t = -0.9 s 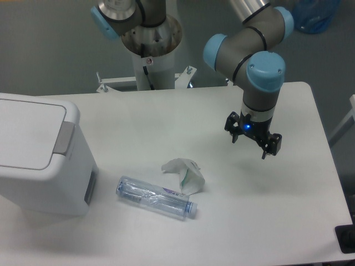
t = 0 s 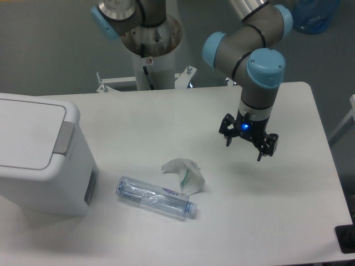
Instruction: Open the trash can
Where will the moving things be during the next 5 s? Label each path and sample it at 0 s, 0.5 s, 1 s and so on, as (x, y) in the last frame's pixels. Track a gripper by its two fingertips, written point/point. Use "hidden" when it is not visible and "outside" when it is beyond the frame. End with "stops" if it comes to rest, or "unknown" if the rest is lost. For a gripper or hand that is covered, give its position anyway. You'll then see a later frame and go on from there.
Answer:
gripper: (261, 157)/(232, 144) (243, 159)/(211, 150) (221, 158)/(185, 149) (196, 153)/(158, 141) (133, 145)/(93, 126) (113, 156)/(74, 136) (102, 163)/(65, 143) (102, 166)/(65, 145) (102, 166)/(65, 146) (143, 167)/(103, 149) (218, 165)/(180, 151)

